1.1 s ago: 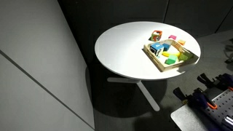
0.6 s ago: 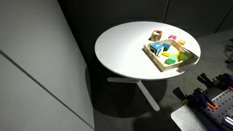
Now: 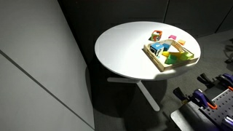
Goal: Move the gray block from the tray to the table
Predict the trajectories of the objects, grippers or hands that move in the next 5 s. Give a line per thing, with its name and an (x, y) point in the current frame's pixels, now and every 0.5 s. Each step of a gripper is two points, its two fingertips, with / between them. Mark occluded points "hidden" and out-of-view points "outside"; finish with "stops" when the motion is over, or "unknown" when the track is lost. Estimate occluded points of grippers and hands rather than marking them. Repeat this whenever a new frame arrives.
gripper: outside outside/(215, 2) (212, 6)/(202, 9) (212, 6)/(201, 9) (207, 13)/(196, 17) (194, 25)/(184, 29) (182, 33)/(172, 37) (178, 36)/(169, 40) (177, 37)/(168, 41) (170, 41)/(161, 45) (165, 42)/(157, 48)

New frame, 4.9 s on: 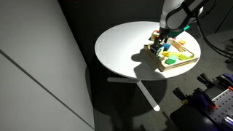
patterned soft cube: (157, 49) (157, 50) (157, 50) (157, 47) (157, 45) (154, 39) (141, 46) (124, 47) (121, 47) stops
gripper: (165, 42)/(157, 48) (163, 43)/(155, 49) (162, 45)/(154, 51) (161, 47)/(156, 50) (161, 46)/(160, 46) (160, 37)/(160, 37) (154, 38)/(152, 39) (158, 37)/(151, 41) (167, 35)/(159, 39) (176, 32)/(168, 37) (185, 31)/(177, 35)

